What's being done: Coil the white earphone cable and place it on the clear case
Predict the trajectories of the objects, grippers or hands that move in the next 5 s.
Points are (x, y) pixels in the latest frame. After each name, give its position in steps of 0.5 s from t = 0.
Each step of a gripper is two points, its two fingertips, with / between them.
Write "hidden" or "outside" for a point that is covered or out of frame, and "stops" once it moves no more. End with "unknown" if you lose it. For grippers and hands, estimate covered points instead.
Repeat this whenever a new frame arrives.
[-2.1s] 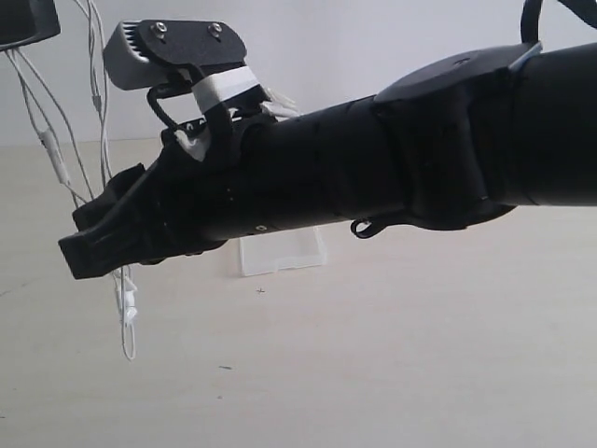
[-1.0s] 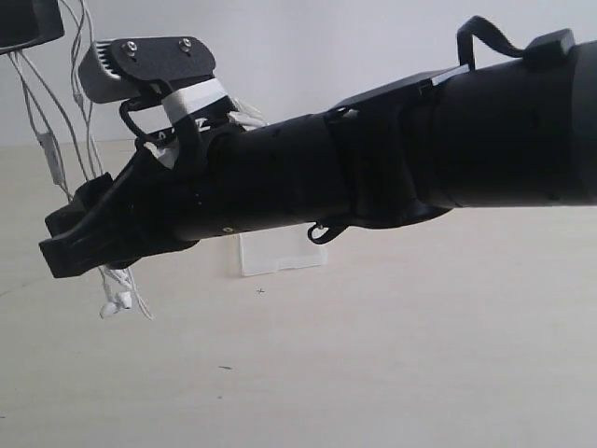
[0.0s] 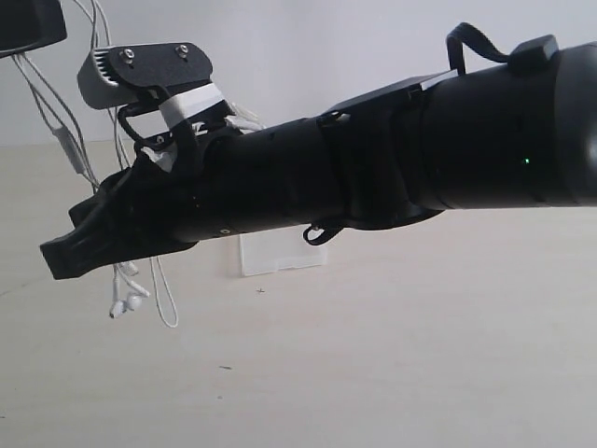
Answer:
white earphone cable: (101, 163) (97, 162) (93, 174) (89, 171) (84, 164) (74, 159) (72, 160) (76, 164) (72, 158) (72, 158) (78, 160)
robot's left gripper: (66, 15)/(66, 15) (58, 17)/(59, 17) (57, 18)/(58, 18) (57, 19)/(58, 19) (54, 29)/(54, 29) (33, 5)/(34, 5) (33, 4)/(34, 4) (33, 2)/(33, 2) outside stops
robot's right gripper: (77, 223)/(80, 221) (79, 226)/(80, 225) (62, 265)/(76, 258) (41, 291)/(120, 241) (92, 234)/(165, 177) (109, 222)/(177, 174) (58, 224)/(154, 172) (47, 231)/(144, 181) (40, 217)/(139, 169) (29, 220)/(125, 172) (46, 204)/(84, 185)

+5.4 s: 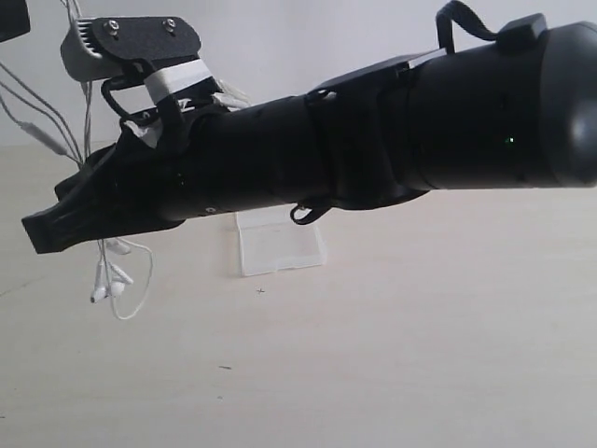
white earphone cable: (82, 162) (97, 173) (103, 155) (106, 148) (109, 145) (111, 143) (102, 110) (96, 79) (101, 86) (106, 87) (136, 132)
robot's left gripper: (29, 11)/(30, 11) outside outside outside outside/(23, 185) outside (13, 159)/(15, 159) (23, 120)/(24, 120) (13, 127)/(63, 131) (1, 78)/(49, 85) outside
robot's right gripper: (62, 199)/(64, 198) (94, 204)/(95, 203) (91, 152)/(92, 151) (92, 142)/(93, 141) (98, 109)/(100, 109) (104, 113)/(105, 113) (100, 68)/(102, 67) (117, 0)/(119, 1) outside (122, 1)/(124, 1) (117, 13)/(119, 13)

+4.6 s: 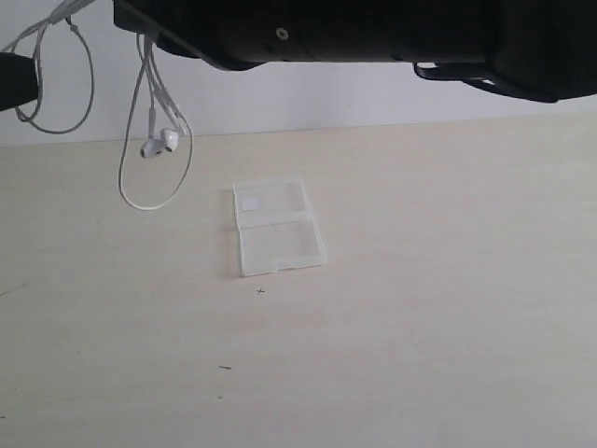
white earphone cable: (107, 88) (146, 147) (185, 207) (252, 246) (329, 200) (350, 174) (351, 186) (335, 205) (312, 219) (261, 232) (260, 231)
robot's left gripper: outside/(43, 78) outside outside outside outside outside outside outside outside outside outside
robot's right gripper: (118, 8)/(119, 9) (114, 26)/(116, 26) (178, 161)/(179, 160) (256, 234)/(257, 233) (353, 154)/(353, 153) (357, 140)/(357, 139) (357, 156)/(358, 155) (332, 180)/(332, 179) (297, 201)/(297, 200) (241, 208)/(241, 208) (241, 205)/(241, 204)

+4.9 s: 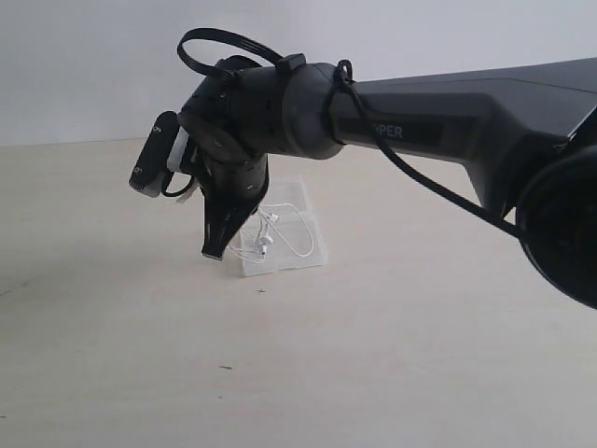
white earphone cable: (261, 231) (257, 231) (254, 234) (260, 232) (273, 231) (277, 233) (277, 230) (283, 227) stops
robot's right gripper: (240, 206)/(240, 205) (237, 201)/(237, 200) (241, 210)/(241, 209) (253, 211)/(254, 211) (275, 212)/(276, 212) (281, 223)/(282, 223) (266, 216)/(290, 213) (262, 220)/(315, 210) (253, 175)/(308, 167) (285, 80)/(311, 77) outside

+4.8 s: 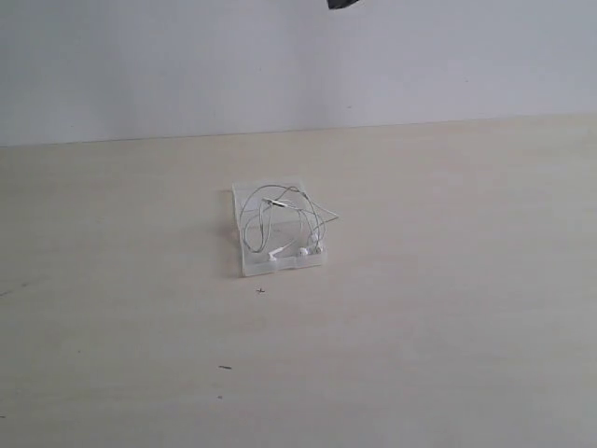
robot's right gripper: outside (463, 96)/(464, 96) outside outside outside outside outside outside outside outside outside

